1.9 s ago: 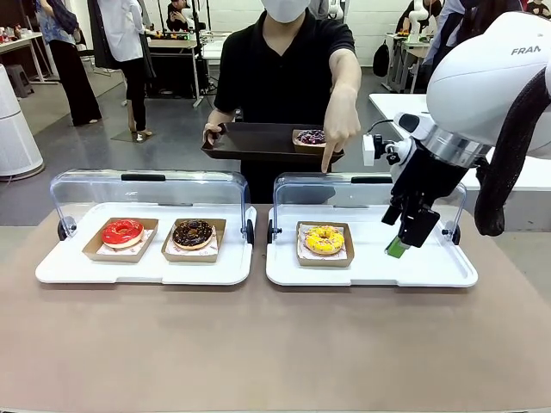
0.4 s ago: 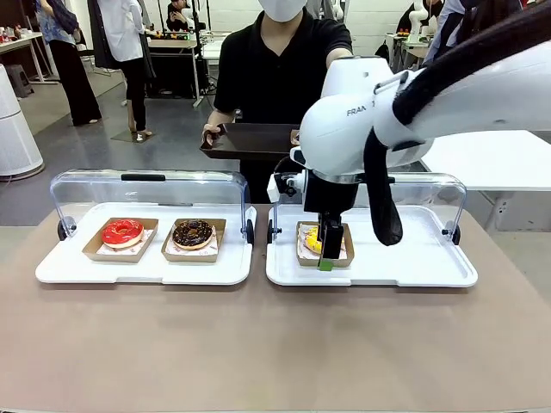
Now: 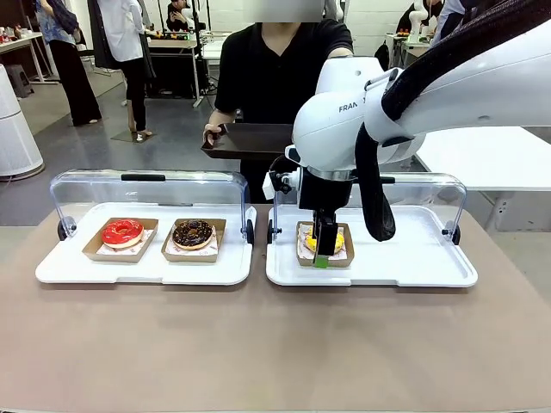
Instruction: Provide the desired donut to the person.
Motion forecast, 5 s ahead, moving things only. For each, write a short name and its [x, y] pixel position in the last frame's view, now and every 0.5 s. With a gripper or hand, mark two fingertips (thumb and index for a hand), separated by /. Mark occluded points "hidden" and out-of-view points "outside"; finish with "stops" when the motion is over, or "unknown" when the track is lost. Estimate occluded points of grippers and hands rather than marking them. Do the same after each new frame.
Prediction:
hand on the right: [320, 143]/[319, 170] [322, 143]/[320, 171] [325, 145]/[324, 172] [326, 145]/[325, 172] [327, 145]/[325, 172] [327, 145]/[325, 172] [327, 145]/[325, 172] [327, 145]/[325, 172] [338, 119]/[330, 127] [343, 126]/[340, 134] outside
robot's right gripper: [318, 240]/[319, 266] [317, 241]/[318, 267] [311, 244]/[314, 270] [305, 245]/[308, 270] [303, 245]/[306, 270] [302, 242]/[305, 268] [306, 250]/[310, 276] [304, 257]/[307, 275] [305, 260]/[307, 274] [306, 266]/[307, 266] [308, 264]/[308, 265]

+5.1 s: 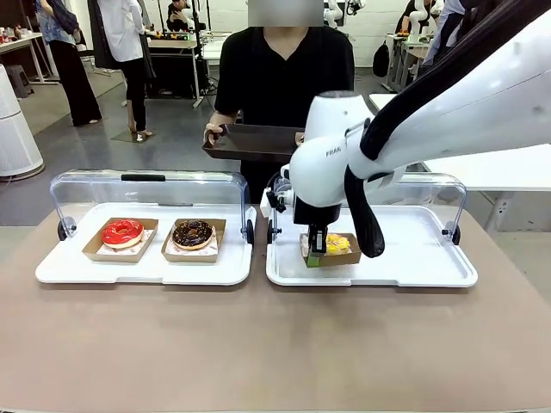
yellow donut in paper box: [331, 249] [348, 233] [324, 167] [322, 165] [321, 163] [319, 161] [303, 151] [269, 134] [241, 134] [238, 149] [242, 157]
dark brown serving tray: [274, 144] [273, 140] [273, 139] [270, 146] [267, 153] [264, 161] stops
dark purple drizzled donut in paper box: [316, 143] hidden [320, 139] [321, 146] [323, 153] [324, 161] [324, 160] [324, 159] stops
hand on the left: [222, 130]/[212, 144] [220, 127]/[211, 139] [218, 125]/[208, 139] [208, 131]/[199, 148] [198, 138]/[191, 157] [188, 145]/[182, 167] [189, 143]/[182, 165] stops
hand on the right: outside outside [340, 128]/[347, 142] [343, 133]/[350, 149] [346, 138]/[354, 157] [350, 143]/[357, 164] [350, 142]/[358, 163] stops
robot's right gripper: [311, 264]/[311, 264] [324, 247]/[324, 248] [294, 181]/[294, 181] [292, 176]/[292, 176] [291, 174]/[291, 175] [291, 174]/[291, 175] [291, 175]/[291, 175] [240, 144]/[240, 144] [210, 148]/[210, 148] [215, 160]/[214, 161] [222, 162]/[219, 175]

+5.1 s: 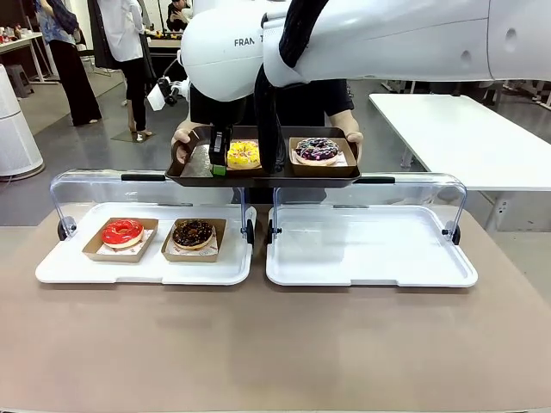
yellow donut in paper box: [243, 157] [242, 156] [240, 155] [241, 151] [263, 140] [309, 130] [358, 124] [393, 118] [420, 116] [447, 125] [480, 138]
dark brown serving tray: [263, 157] [261, 156] [258, 155] [259, 152] [280, 142] [320, 131] [357, 123] [387, 117] [413, 116] [438, 123] [465, 135]
dark purple drizzled donut in paper box: [321, 157] [318, 155] [315, 153] [315, 150] [331, 138] [362, 125] [393, 116] hidden hidden [430, 112] [455, 122]
hand on the left: [189, 140]/[182, 161] [186, 139]/[179, 160] [184, 139]/[177, 159] [186, 136]/[179, 156] [208, 129]/[203, 148] [256, 125]/[255, 143] [312, 124]/[315, 140] [367, 124]/[371, 136] [417, 127]/[421, 134] [452, 138]/[457, 144] [487, 153]/[494, 161]
hand on the right: [348, 139]/[357, 160] [344, 137]/[354, 158] [341, 136]/[351, 157] [341, 134]/[350, 154] [350, 125]/[361, 140] [360, 114]/[374, 122] [357, 105]/[368, 112] outside outside [406, 102]/[411, 108] [427, 110]/[437, 113]
robot's right gripper: [223, 159]/[218, 177] [222, 157]/[216, 177] [221, 149]/[213, 177] [243, 131]/[234, 158] [343, 125]/[338, 159] [434, 170]/[431, 203] [438, 172]/[433, 206] [438, 172]/[434, 205] [438, 172]/[434, 205] [466, 150]/[476, 178] [513, 149]/[546, 171]

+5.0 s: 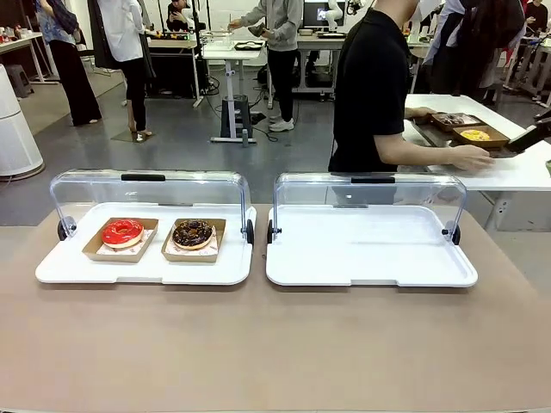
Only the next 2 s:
yellow donut in paper box: [480, 138] [486, 147] stops
dark brown serving tray: [465, 135] [473, 145] stops
dark purple drizzled donut in paper box: [455, 122] [463, 131] stops
hand on the left: [487, 153]/[494, 161] [496, 162]/[506, 171] [496, 163]/[505, 174] stops
hand on the right: [427, 110]/[437, 113] [434, 119]/[444, 123] stops
robot's right gripper: [513, 149]/[546, 171] [537, 144]/outside outside outside outside

